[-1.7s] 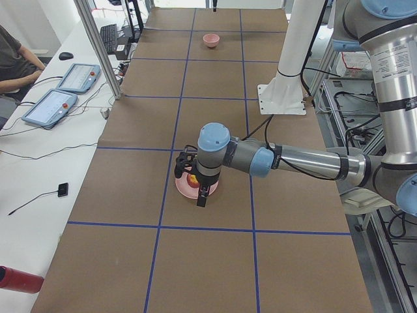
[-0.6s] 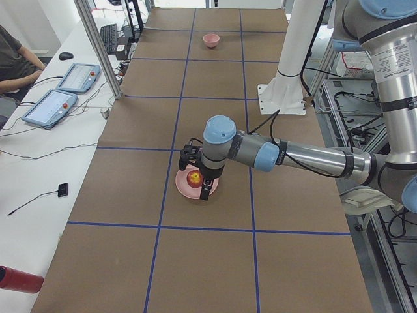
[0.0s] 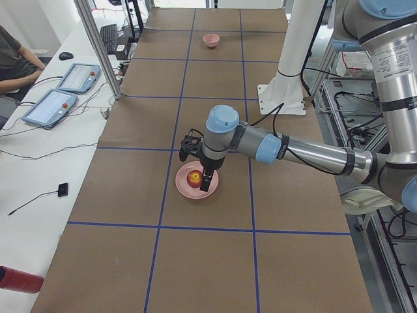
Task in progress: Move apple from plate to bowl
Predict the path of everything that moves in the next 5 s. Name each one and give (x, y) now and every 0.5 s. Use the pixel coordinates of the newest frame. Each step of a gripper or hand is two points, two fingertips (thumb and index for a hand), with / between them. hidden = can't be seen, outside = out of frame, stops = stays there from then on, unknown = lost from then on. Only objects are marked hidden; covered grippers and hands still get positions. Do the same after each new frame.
small pink bowl: (211, 40) (211, 40) (211, 40) (211, 40) (211, 40) (211, 40) (211, 40) (211, 40) (210, 40) (209, 39) (203, 47)
robot's right gripper: (216, 9)/(215, 4) (216, 10)/(215, 5) (216, 11)/(215, 7) (215, 16)/(214, 11) (214, 24)/(214, 19) (215, 29)/(215, 24) (211, 34)/(213, 29) (210, 39)/(212, 34) (210, 40)/(212, 38) (212, 39)/(212, 39) (206, 42)/(206, 41)

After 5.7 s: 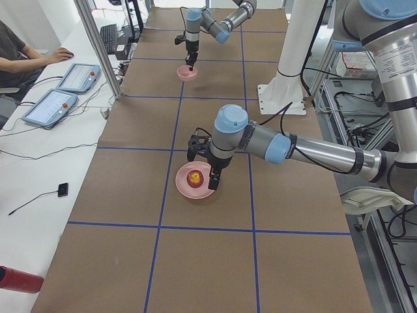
red and yellow apple: (195, 179) (195, 179) (195, 179) (195, 179) (195, 179) (195, 179) (195, 179) (195, 179) (195, 178) (195, 174) (194, 135)
small pink bowl: (187, 73) (182, 86) (182, 90) (183, 91) stops
hand on the right: outside outside outside outside outside (48, 56)/(53, 55) (78, 42)/(84, 40) (101, 34)/(108, 29) (104, 35)/(113, 30) (103, 35)/(113, 30) (79, 42)/(86, 40)
robot's left gripper: (211, 187)/(214, 167) (211, 186)/(215, 166) (211, 187)/(215, 166) (209, 188)/(213, 168) (193, 183)/(196, 163) (189, 175)/(193, 158) (189, 184)/(193, 168) (193, 187)/(197, 171) (194, 186)/(198, 171) (195, 182)/(198, 170) (190, 148)/(192, 135)
robot's right gripper: (193, 71)/(193, 71) (187, 85)/(187, 84) (189, 91)/(190, 90) (187, 86)/(192, 82) (191, 50)/(197, 47) (202, 30)/(205, 26) (208, 25)/(210, 20) stops

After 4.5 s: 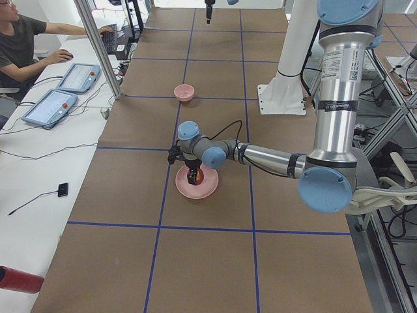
red and yellow apple: (195, 176) (194, 137) (192, 106) (187, 94) (184, 83) (183, 86) (183, 89) stops
hand on the left: (66, 55)/(73, 56) (66, 55)/(73, 56) (62, 57)/(69, 59) (51, 65)/(56, 67) (40, 73)/(44, 75) (39, 75)/(42, 78) (38, 78)/(40, 80) stops
hand on the right: (104, 35)/(114, 30) (80, 42)/(87, 40) (64, 47)/(69, 47) outside outside outside outside outside outside outside outside
robot's left gripper: (194, 183)/(198, 170) (191, 150)/(193, 137) (195, 104)/(195, 94) (189, 84)/(188, 75) (186, 88)/(185, 80) (186, 91)/(185, 82) (184, 93)/(183, 84) (184, 94)/(183, 85) (184, 94)/(183, 83) (189, 99)/(188, 87) (192, 124)/(195, 111)

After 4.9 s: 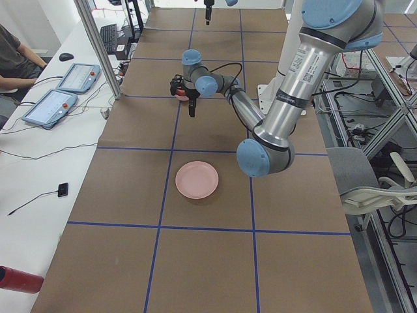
hand on the left: (36, 79)/(39, 82) (36, 79)/(39, 82) (36, 79)/(39, 82) (37, 78)/(40, 81) (37, 77)/(40, 79) (38, 76)/(41, 78) (35, 80)/(38, 82) (36, 73)/(41, 76) (37, 65)/(43, 68) (36, 63)/(42, 66) (36, 62)/(42, 65)
hand on the right: outside outside outside outside outside outside (48, 63)/(52, 60) (47, 49)/(51, 49) (45, 36)/(50, 39) (42, 47)/(47, 51) (40, 53)/(45, 57)
robot's left gripper: (192, 116)/(194, 104) (185, 163)/(192, 148) (180, 185)/(189, 169) (180, 188)/(189, 172) (183, 195)/(190, 177) (183, 197)/(189, 177) (181, 200)/(187, 180) (180, 200)/(186, 181) (179, 197)/(186, 178) (179, 196)/(186, 177) (182, 195)/(188, 176)
robot's right gripper: (208, 26)/(209, 21) (207, 23)/(209, 18) (207, 18)/(208, 14) (208, 14)/(208, 10) (209, 14)/(209, 9) (211, 18)/(210, 13) stops

